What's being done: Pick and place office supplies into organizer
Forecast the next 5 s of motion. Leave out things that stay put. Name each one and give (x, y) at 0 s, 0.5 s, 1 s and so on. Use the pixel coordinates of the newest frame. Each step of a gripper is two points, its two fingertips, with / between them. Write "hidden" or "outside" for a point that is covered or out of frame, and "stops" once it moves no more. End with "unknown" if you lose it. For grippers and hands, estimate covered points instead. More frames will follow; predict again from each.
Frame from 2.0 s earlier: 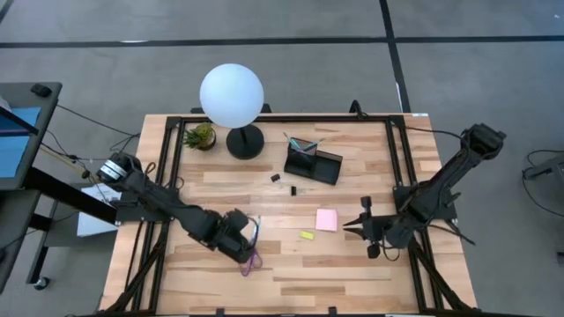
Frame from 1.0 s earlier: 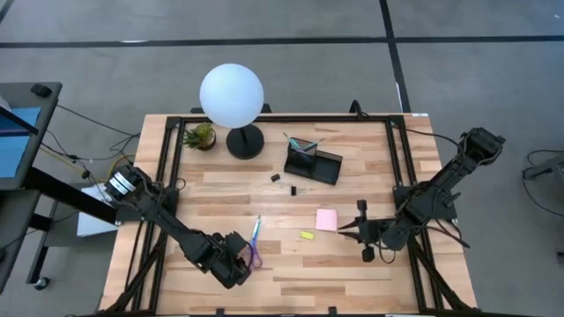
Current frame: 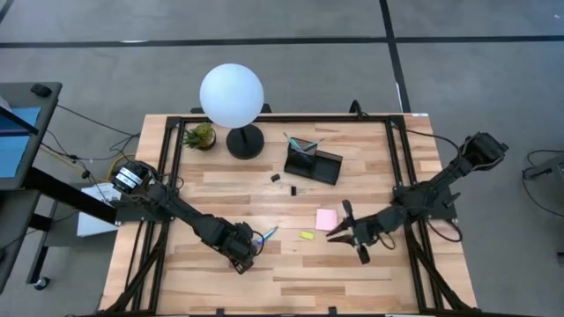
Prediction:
purple-handled scissors: (256, 243) (264, 239) (274, 234) (279, 234) (280, 234) (279, 231) (279, 230) (279, 230) (280, 230) (282, 229) (287, 223)
robot's left gripper: (237, 246)/(238, 247) (252, 240)/(252, 240) (254, 240)/(254, 241) (261, 242)/(261, 242) (263, 236)/(263, 237) (264, 231)/(264, 231) (264, 231)/(264, 231) (266, 232)/(266, 233) (266, 233)/(266, 233) (266, 228)/(270, 233) (279, 218)/(282, 225)
robot's right gripper: (328, 241)/(326, 237) (298, 246)/(295, 234) (280, 240)/(277, 231) (276, 228)/(275, 223) (281, 227)/(281, 224) (282, 231)/(282, 228) (281, 229)/(281, 227) (281, 228)/(281, 225) stops

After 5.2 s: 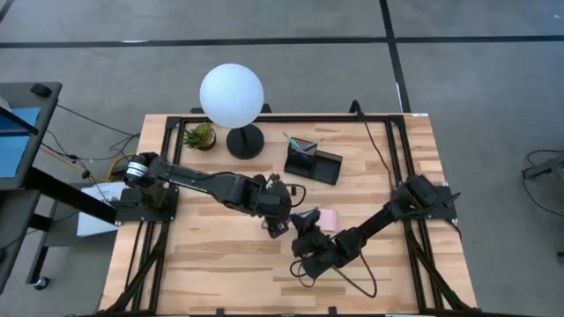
purple-handled scissors: (289, 219) (300, 176) (307, 146) (306, 136) (301, 141) stops
robot's left gripper: (278, 206)/(281, 213) (274, 176)/(278, 184) (271, 183)/(275, 192) (269, 181)/(274, 190) (265, 180)/(269, 189) (265, 180)/(269, 189) (257, 175)/(262, 183) (253, 182)/(257, 190) stops
robot's right gripper: (291, 216)/(291, 216) (308, 179)/(308, 179) (307, 148)/(307, 148) (302, 136)/(302, 136) (299, 144)/(299, 144) (299, 147)/(303, 143) (296, 169)/(300, 160) (299, 197)/(297, 189) (289, 198)/(288, 186) stops

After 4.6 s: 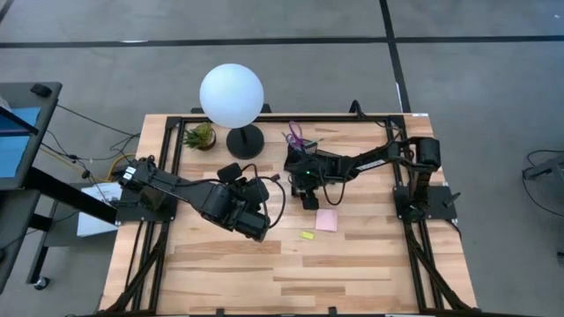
robot's right gripper: (293, 197)/(292, 185) (293, 196)/(292, 188) (288, 201)/(288, 194) (288, 173)/(290, 165) (296, 164)/(299, 157) (295, 168)/(299, 156) (287, 181)/(290, 169) (277, 187)/(282, 176) (272, 184)/(278, 174) (269, 187)/(274, 178) (271, 181)/(278, 173)

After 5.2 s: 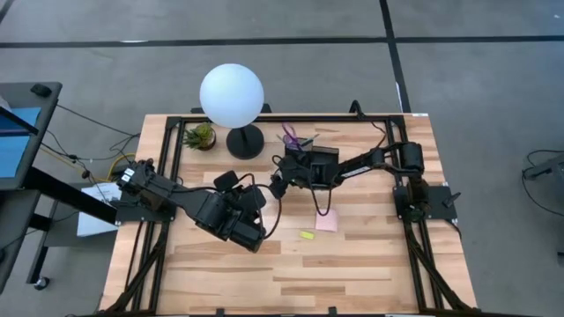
robot's left gripper: (250, 193)/(255, 201) (250, 194)/(255, 202) (250, 194)/(255, 202) (250, 194)/(255, 202) (250, 194)/(255, 202) (249, 198)/(254, 206) (248, 203)/(252, 212) (248, 204)/(252, 212) (250, 206)/(255, 214) stops
robot's right gripper: (272, 176)/(279, 168) (273, 181)/(278, 174) (272, 180)/(280, 171) (270, 180)/(279, 171) (267, 184)/(276, 175) (266, 186)/(274, 177) (271, 190)/(279, 181) (272, 192)/(276, 187) (276, 191)/(280, 185) (288, 170)/(292, 164) (289, 159)/(294, 152)

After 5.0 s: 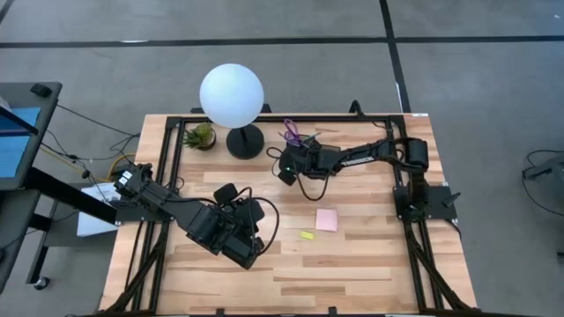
robot's left gripper: (253, 207)/(257, 215) (256, 209)/(260, 217) (258, 207)/(263, 215) (257, 207)/(262, 215) (264, 210)/(269, 218) (306, 239)/(306, 248) (314, 237)/(312, 244) (313, 225)/(312, 232) (312, 228)/(311, 235) (310, 229)/(310, 232) (308, 196)/(308, 198)
robot's right gripper: (289, 159)/(294, 152) (292, 161)/(299, 152) (291, 173)/(296, 166) (330, 210)/(333, 203) (334, 228)/(336, 222) (335, 232)/(337, 226) stops

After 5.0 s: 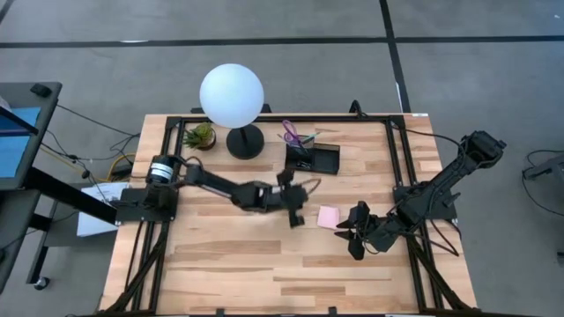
pink sticky note pad: (328, 217) (328, 217) (328, 217) (328, 217) (328, 217) (328, 217) (327, 216) (324, 212) (324, 206) (326, 199) (324, 205)
robot's left gripper: (308, 196)/(308, 198) (304, 159)/(305, 161) (298, 155)/(300, 160) (293, 154)/(297, 162) (308, 154)/(311, 163) (306, 159)/(309, 166) (303, 157)/(306, 164) (303, 157)/(305, 164) (302, 157)/(304, 164) (299, 152)/(303, 158) (298, 152)/(301, 159)
robot's right gripper: (335, 234)/(336, 228) (335, 234)/(336, 227) (335, 234)/(336, 227) (335, 234)/(336, 227) (341, 246)/(342, 239) (337, 244)/(337, 234) (335, 236)/(334, 227) (331, 226)/(330, 218) (332, 216)/(332, 215) (329, 208)/(329, 208) (328, 191)/(328, 191)

